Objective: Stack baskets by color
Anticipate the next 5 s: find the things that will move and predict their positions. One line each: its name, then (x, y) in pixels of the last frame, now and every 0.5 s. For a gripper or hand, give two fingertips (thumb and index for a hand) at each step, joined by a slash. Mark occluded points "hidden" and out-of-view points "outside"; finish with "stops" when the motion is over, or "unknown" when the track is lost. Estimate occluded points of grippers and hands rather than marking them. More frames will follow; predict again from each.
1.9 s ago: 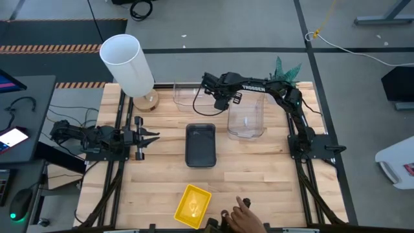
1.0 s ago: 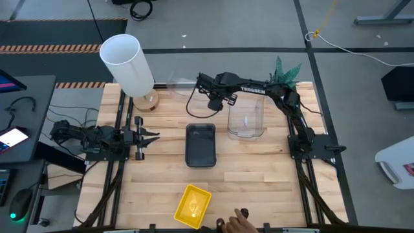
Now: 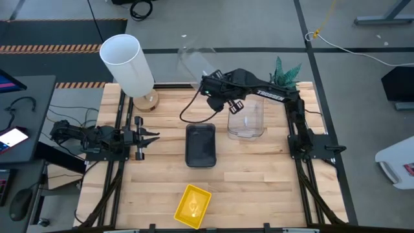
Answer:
clear plastic basket: (201, 68) (212, 69) (230, 76) (244, 96) (249, 107) (253, 111) (257, 114) stops
clear plastic basket: (246, 115) (246, 115) (246, 115) (246, 115) (248, 115) (253, 116) stops
robot's right gripper: (222, 94)/(222, 93) (221, 102)/(221, 102) (229, 108)/(229, 108) (243, 124)/(243, 124) (243, 131)/(243, 131) (247, 134)/(248, 134) (251, 139)/(251, 138) (247, 139)/(248, 134) (230, 144)/(231, 140) (213, 166)/(213, 161) (203, 193)/(203, 187)

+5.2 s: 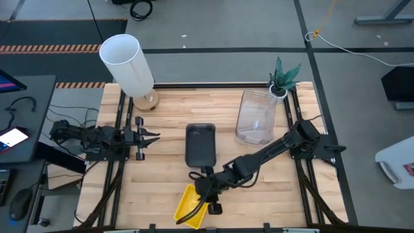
yellow plastic basket: (193, 206) (193, 206) (193, 206) (200, 200) (207, 194) (211, 191) stops
robot's right gripper: (199, 201)/(198, 195) (197, 207)/(196, 202) (202, 207)/(201, 202) (208, 195)/(208, 193) (215, 181)/(215, 180) (218, 175)/(218, 175) (224, 167)/(224, 166) (231, 150)/(231, 150) (239, 140)/(239, 140) (242, 134)/(242, 134) (249, 130)/(249, 129)

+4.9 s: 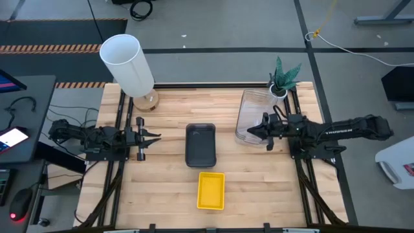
hand on the left: outside outside outside outside outside outside outside outside (28, 210)/(17, 202) (30, 209)/(23, 202) (32, 209)/(31, 201)
robot's right gripper: (247, 130)/(247, 130) (250, 127)/(250, 127) (252, 120)/(252, 120) (256, 118)/(256, 117) (259, 119)/(259, 119) (259, 125)/(259, 125) stops

